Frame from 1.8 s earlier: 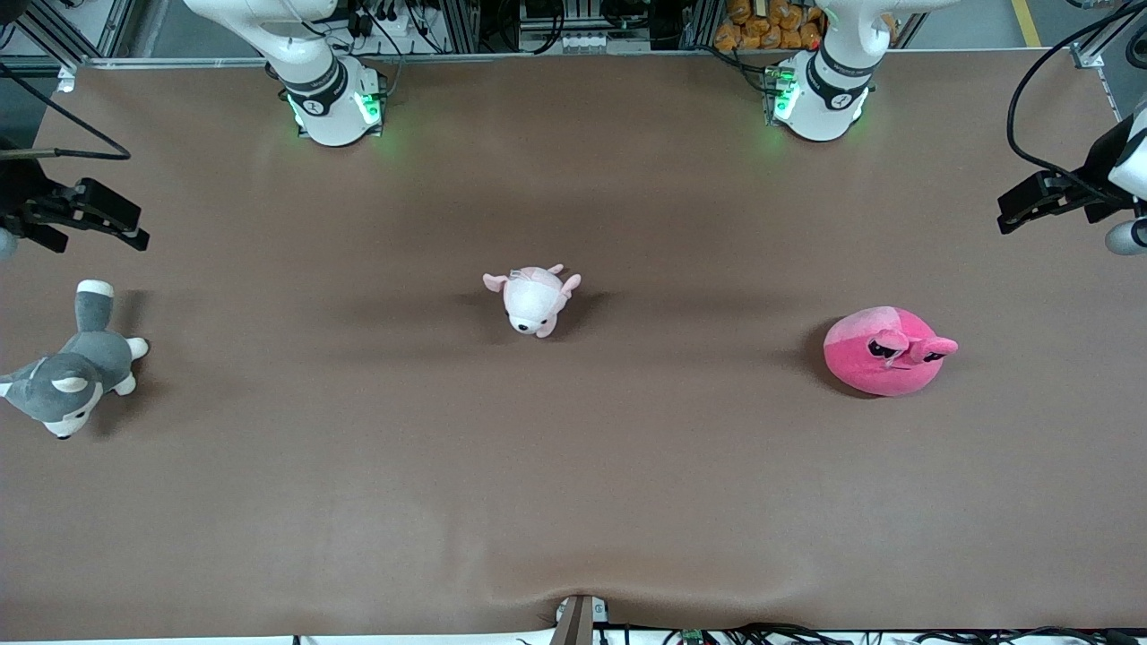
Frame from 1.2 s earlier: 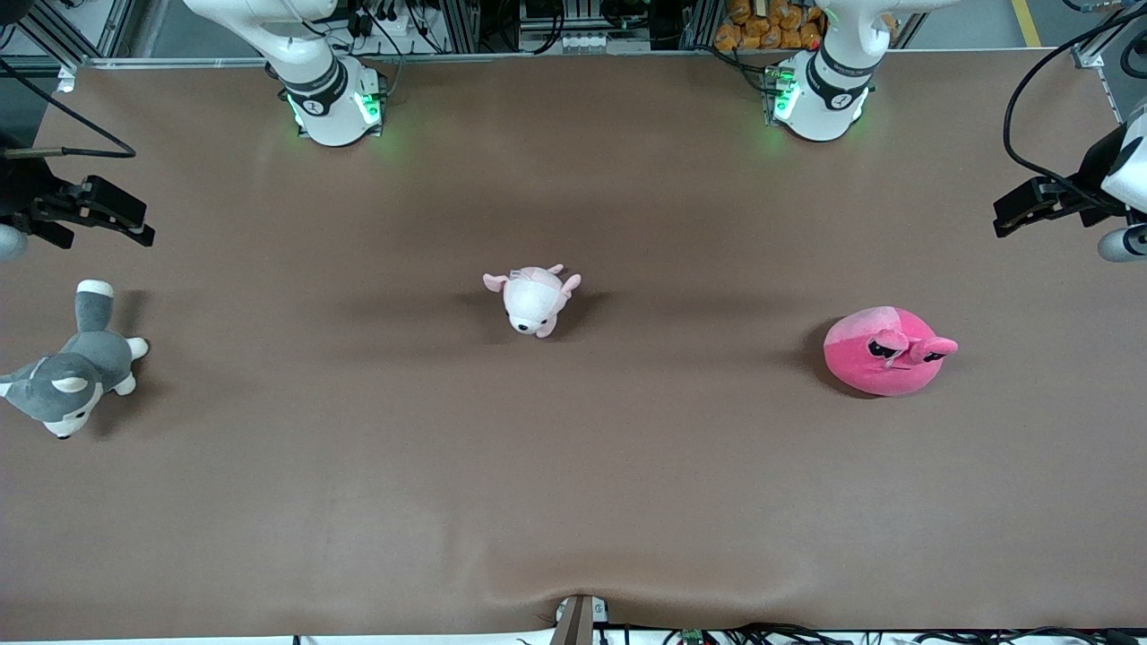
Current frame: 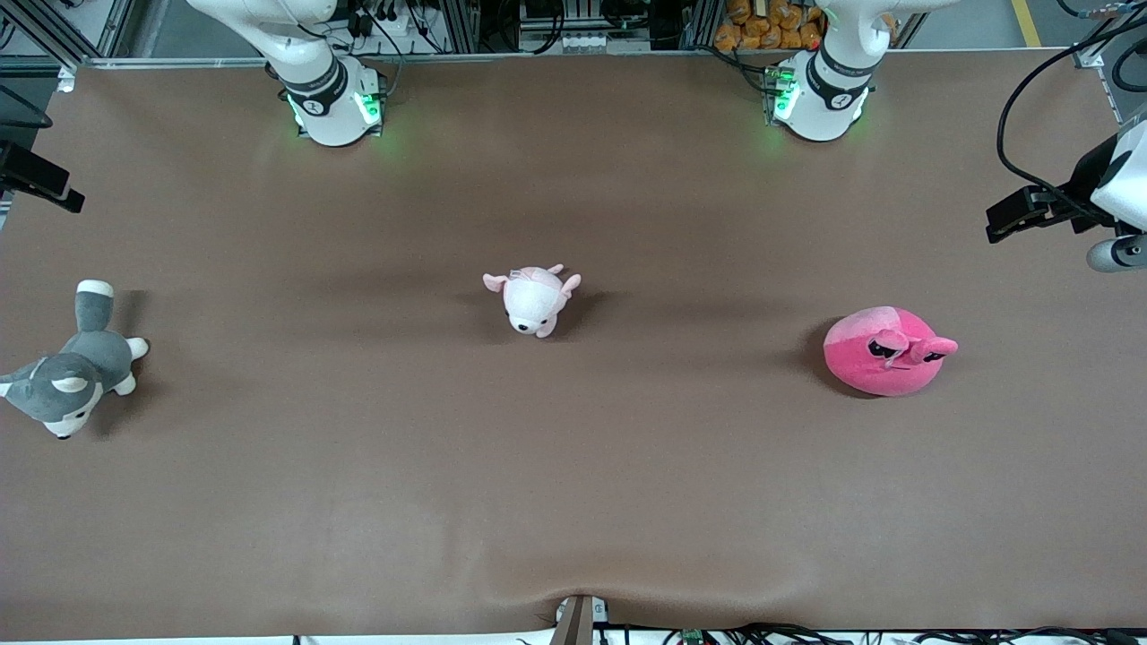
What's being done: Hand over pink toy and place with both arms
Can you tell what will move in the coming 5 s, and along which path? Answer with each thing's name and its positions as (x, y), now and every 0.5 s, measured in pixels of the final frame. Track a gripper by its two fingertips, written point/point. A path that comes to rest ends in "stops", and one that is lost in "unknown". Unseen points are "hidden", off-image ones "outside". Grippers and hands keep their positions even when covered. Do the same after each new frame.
robot's left gripper: (996, 240)/(1076, 228) (989, 251)/(1064, 235) (985, 277)/(1045, 240) (1009, 279)/(1065, 236) (1034, 265)/(1089, 219) (990, 273)/(1022, 217) (969, 300)/(984, 239) (963, 339)/(971, 280) (955, 356)/(960, 299) (944, 367)/(948, 312) (941, 366)/(945, 316)
robot's right gripper: (4, 198)/(80, 205) (6, 204)/(82, 209) (40, 244)/(117, 245) (51, 248)/(128, 247) stops

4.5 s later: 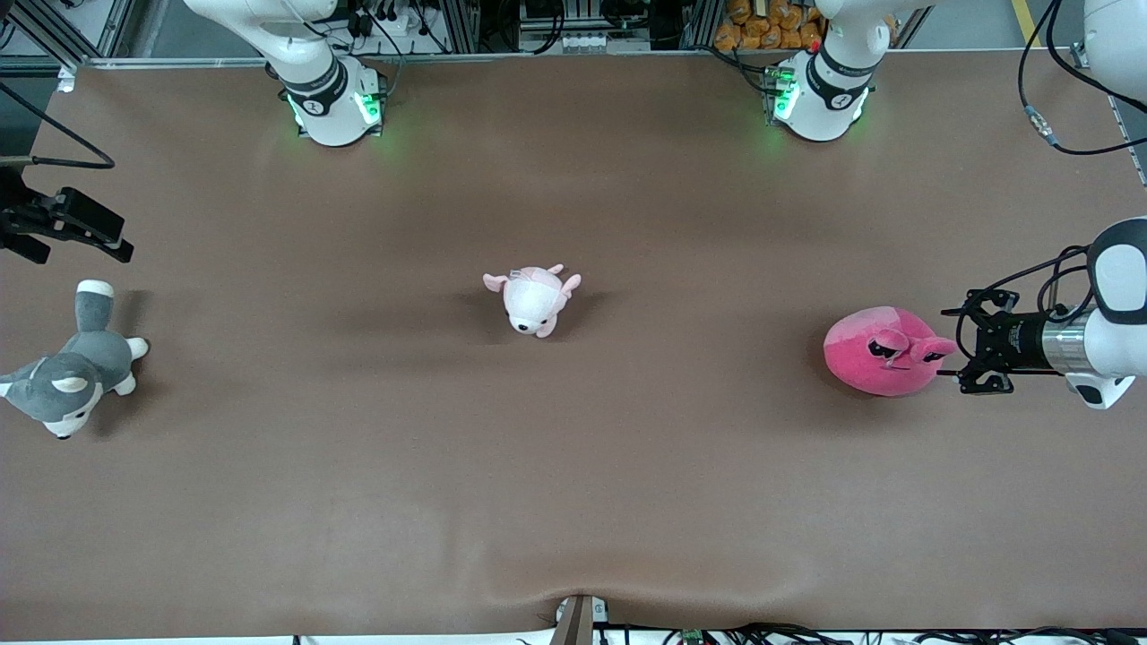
bright pink round plush toy: (885, 351) (885, 351) (885, 351) (883, 351) (880, 351) (858, 350) (771, 346) (684, 342) (591, 310) (553, 301) (547, 298)
robot's left gripper: (944, 367)/(948, 312) (942, 367)/(945, 315) (932, 361)/(935, 324) (930, 349)/(931, 336) (928, 344)/(929, 337) (914, 334)/(915, 328) (825, 312)/(826, 305) (721, 313)/(721, 305) (610, 284)/(609, 276) (561, 268)/(559, 260) (554, 265)/(552, 257)
robot's right gripper: (50, 256)/(127, 255) (51, 257)/(128, 255) (55, 259)/(132, 257) (56, 259)/(133, 257) (72, 263)/(148, 260) (133, 291)/(204, 290) (185, 293)/(240, 317) (271, 286)/(316, 315) (371, 265)/(395, 318) (476, 267)/(492, 326) (492, 269)/(504, 329)

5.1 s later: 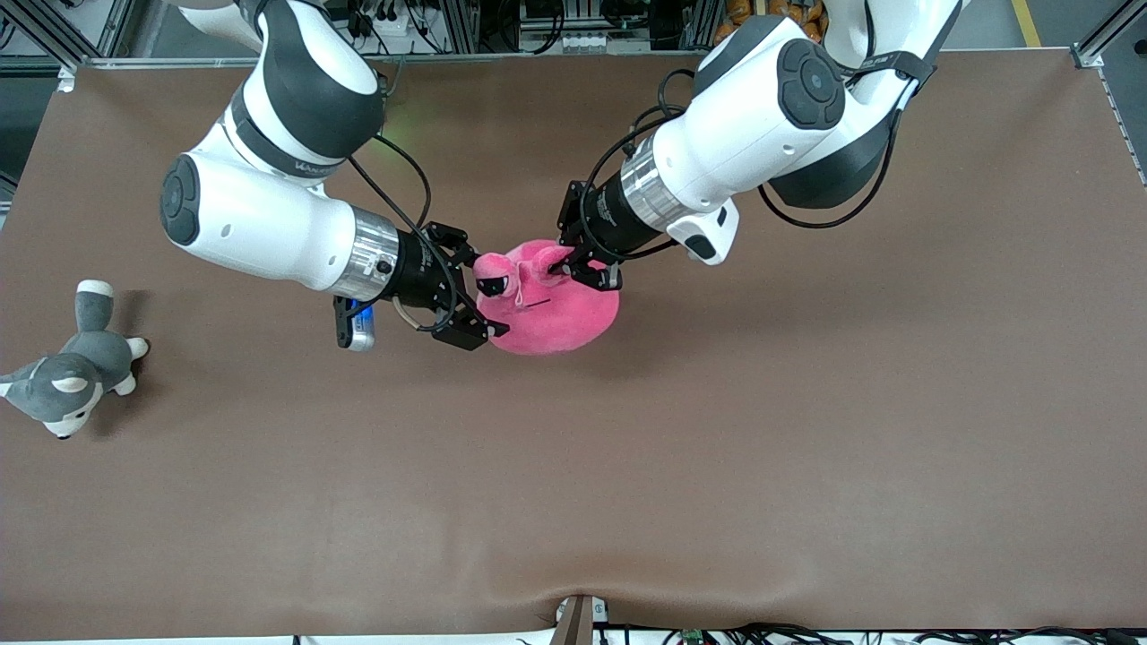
bright pink round plush toy: (547, 297) (551, 302) (545, 310) (505, 324) (392, 310) (282, 330) (277, 346) (280, 354) stops
robot's left gripper: (554, 264)/(552, 257) (548, 259)/(546, 252) (548, 261)/(546, 253) (593, 294)/(580, 246) (753, 286)/(763, 220) (867, 290)/(901, 239) (873, 280)/(921, 234) (909, 262)/(977, 233) (957, 246)/(1028, 224) (969, 233)/(1044, 215) (1045, 225)/(1125, 213)
robot's right gripper: (493, 268)/(505, 328) (508, 268)/(521, 316) (511, 292)/(514, 306) (485, 312)/(486, 320) (339, 300)/(342, 307) (229, 324)/(230, 331) (212, 347)/(212, 354) (243, 339)/(243, 349) (231, 321)/(233, 365) (184, 300)/(204, 342) (202, 334)/(246, 358)

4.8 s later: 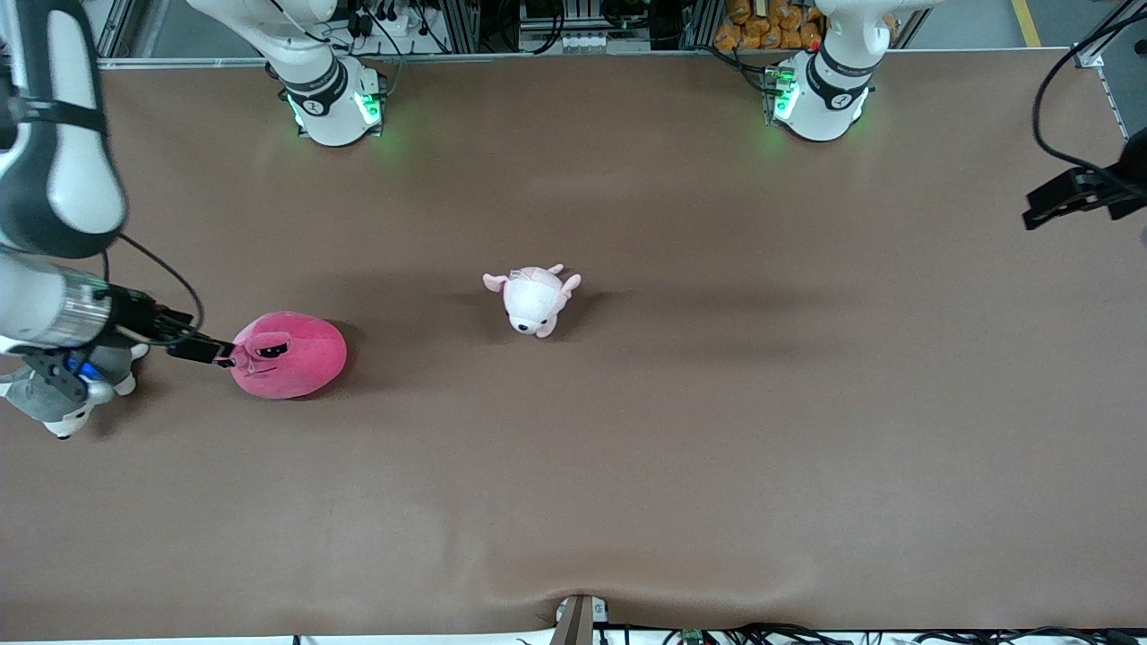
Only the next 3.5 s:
robot's left gripper: (1030, 227)/(1110, 215) (1024, 224)/(1104, 215) (953, 228)/(1028, 220) (958, 228)/(1032, 218) (961, 222)/(1035, 212) (961, 217)/(1037, 209) (963, 212)/(1042, 207) (978, 211)/(1060, 204)
robot's right gripper: (189, 321)/(227, 349) (205, 353)/(257, 370) (183, 349)/(241, 357) (168, 287)/(236, 289) (82, 242)/(152, 253) (65, 226)/(135, 235) stops

